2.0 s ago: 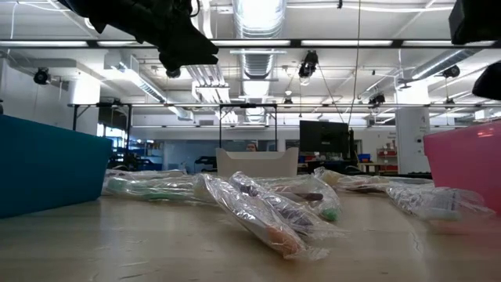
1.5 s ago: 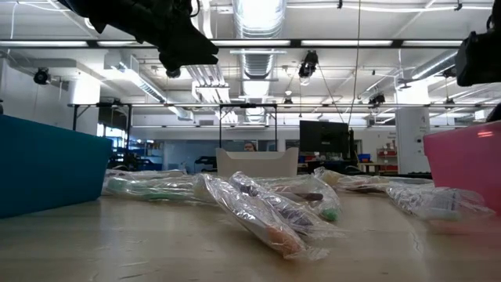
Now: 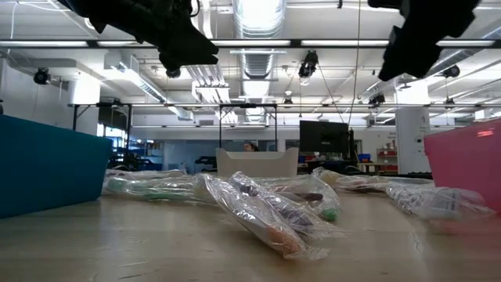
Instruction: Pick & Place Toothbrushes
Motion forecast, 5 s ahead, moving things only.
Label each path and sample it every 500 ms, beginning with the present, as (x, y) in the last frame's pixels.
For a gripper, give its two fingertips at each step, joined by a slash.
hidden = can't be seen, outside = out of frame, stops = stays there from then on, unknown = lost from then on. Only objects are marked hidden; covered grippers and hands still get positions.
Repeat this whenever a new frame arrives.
wrapped gray toothbrush: (374, 183) (374, 183) (374, 183) (374, 183) (374, 183) (374, 183) (374, 183) (374, 183) (374, 183) (374, 181) (372, 172)
robot's right gripper: (384, 71)/(380, 79) (339, 86)/(337, 87) (322, 100)/(321, 100) (327, 109)/(325, 109) (351, 118)/(350, 122) (369, 136)/(372, 141) (372, 171)/(378, 173) (373, 177)/(379, 177) (379, 192)/(386, 190) (376, 196)/(377, 195) (377, 186)/(378, 186)

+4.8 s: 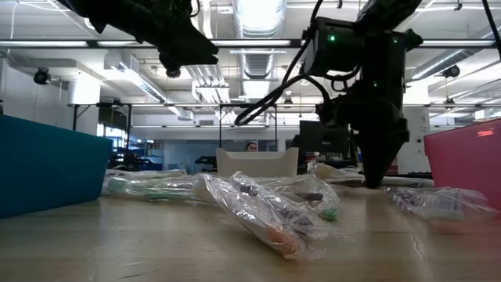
wrapped gray toothbrush: (373, 179) (371, 163) (366, 121) (332, 111) (298, 102) (273, 102) (261, 117) (258, 141) (265, 157) (268, 159) hidden
wrapped orange toothbrush: (288, 183) (291, 172) (276, 143) (285, 160) (295, 178) (301, 189) stops
wrapped orange toothbrush with yellow bristles: (329, 175) (338, 169) (330, 150) (331, 168) (332, 185) (333, 195) stops
robot's right gripper: (372, 188)/(373, 188) (365, 166)/(365, 166) (363, 125)/(362, 127) (349, 115)/(348, 117) (287, 97)/(287, 98) (276, 101)/(277, 102) (260, 116)/(260, 116) (259, 146)/(260, 147) (274, 162)/(274, 162) (273, 162)/(275, 162) (272, 126)/(275, 127)

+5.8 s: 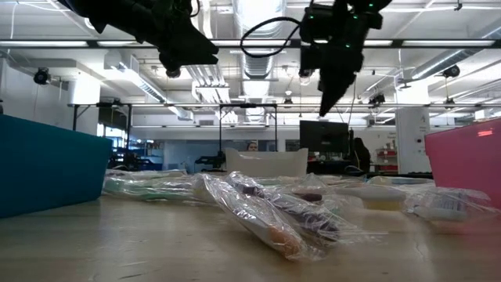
robot's left gripper: (216, 61)/(217, 52) (217, 58)/(219, 46) (217, 60)/(219, 48) (216, 62)/(218, 51) (216, 62)/(218, 51) (216, 62)/(218, 51) (216, 62)/(218, 51) (216, 62)/(218, 51) (204, 76)/(205, 66) (185, 93)/(186, 83) (172, 102)/(171, 95)
robot's right gripper: (323, 115)/(323, 115) (340, 101)/(340, 101) (354, 87)/(354, 87) (364, 85)/(364, 85) stops

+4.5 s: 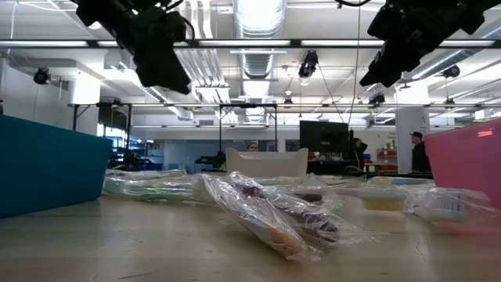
wrapped orange toothbrush: (301, 189) (301, 189) (301, 189) (301, 189) (301, 189) (301, 189) (301, 189) (301, 189) (301, 189) (309, 187) (318, 186)
wrapped orange toothbrush with yellow bristles: (333, 195) (333, 195) (333, 195) (333, 195) (333, 195) (333, 195) (333, 195) (333, 195) (331, 195) (305, 143) (273, 77)
robot's left gripper: (185, 93)/(186, 83) (172, 102)/(171, 95) (167, 87)/(162, 80) (181, 70)/(176, 62) (209, 85)/(202, 79) (255, 112)/(246, 109) (276, 146)/(266, 146) (279, 171)/(268, 173) (274, 199)/(262, 203) (271, 200)/(267, 201) (263, 130)/(261, 129)

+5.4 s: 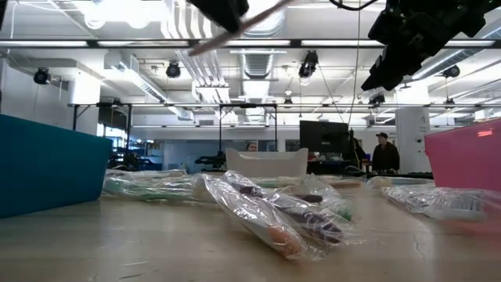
wrapped orange toothbrush with yellow bristles: (247, 24) (137, 27) (52, 81) (27, 125) hidden hidden hidden hidden hidden hidden hidden
robot's left gripper: (232, 32)/(230, 30) (105, 30)/(103, 27) outside outside outside outside outside (15, 55)/outside (125, 58)/(117, 33) (135, 101)/(141, 91) (120, 126)/(127, 124)

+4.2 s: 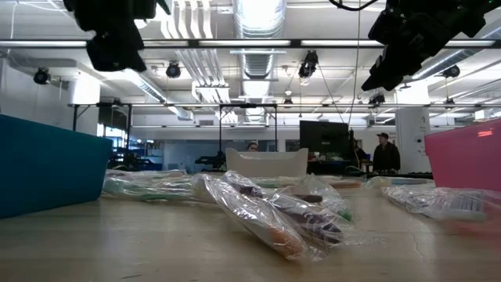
robot's left gripper: (143, 72)/(142, 53) (134, 109)/(140, 101) (115, 137)/(122, 137) (95, 144)/(99, 149) (102, 147)/(104, 152) (101, 149)/(103, 152) (101, 151)/(104, 153) (100, 158)/(103, 160) (90, 168)/(94, 171) (87, 172)/(89, 174) (91, 165)/(92, 165)

